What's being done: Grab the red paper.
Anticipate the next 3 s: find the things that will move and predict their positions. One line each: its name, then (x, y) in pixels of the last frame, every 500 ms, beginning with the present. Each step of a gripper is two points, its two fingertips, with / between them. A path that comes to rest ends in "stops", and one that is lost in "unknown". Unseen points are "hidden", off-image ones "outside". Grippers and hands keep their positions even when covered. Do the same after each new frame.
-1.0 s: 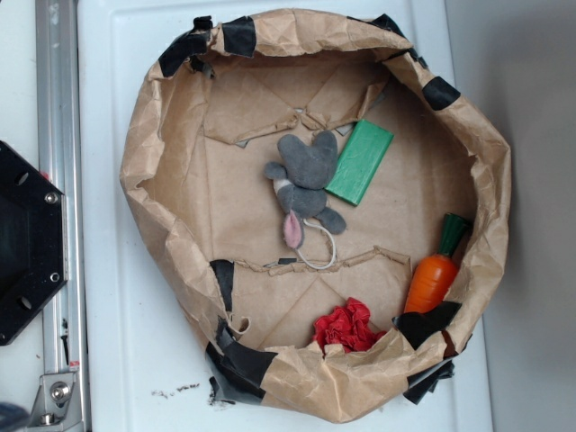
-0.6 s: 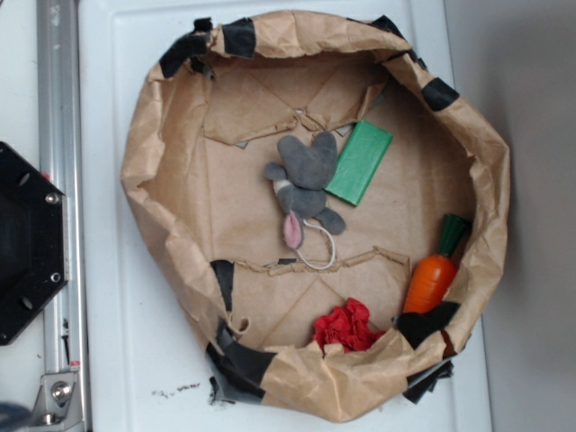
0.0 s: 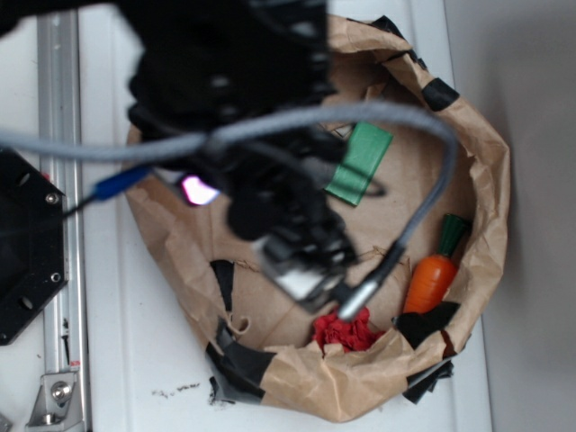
crumpled red paper: (347, 329) (347, 329) (347, 329) (334, 327) (323, 279) (313, 232) (315, 155)
orange toy carrot: (435, 272) (435, 272) (435, 272) (433, 268) (433, 264) (433, 259) (433, 258)
black robot gripper: (200, 191)/(274, 265) (266, 226)/(340, 249) (298, 273)/(362, 288) (304, 325)/(366, 335) (301, 263)/(360, 285) (298, 201)/(353, 234) (308, 142)/(356, 180)

